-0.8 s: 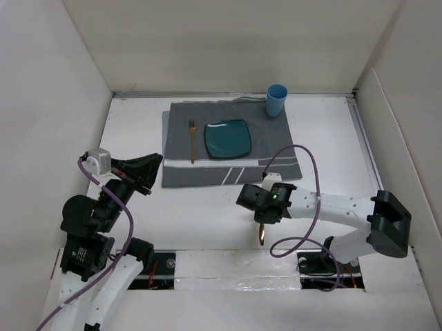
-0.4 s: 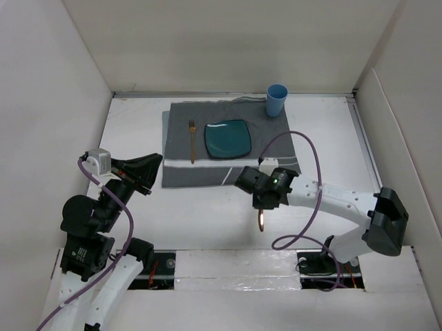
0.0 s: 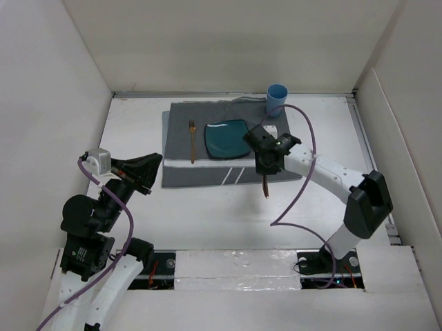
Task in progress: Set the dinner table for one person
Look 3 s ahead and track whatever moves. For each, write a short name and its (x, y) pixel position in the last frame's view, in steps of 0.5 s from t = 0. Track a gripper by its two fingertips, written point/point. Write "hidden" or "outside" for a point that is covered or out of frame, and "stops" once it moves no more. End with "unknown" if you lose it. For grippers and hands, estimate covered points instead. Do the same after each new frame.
copper knife: (264, 174) (265, 148) (266, 141) stops
robot's left gripper: (158, 152)/(161, 153) (160, 150)/(163, 151) (164, 148)/(167, 149) (165, 147)/(168, 148) (164, 148)/(171, 149) (158, 147)/(176, 151) (144, 151)/(163, 153)
robot's right gripper: (264, 173)/(266, 173) (264, 148)/(266, 148) (267, 142)/(268, 142) (267, 142)/(269, 142) (262, 136)/(276, 135) (282, 140)/(305, 132) (322, 153)/(345, 154)

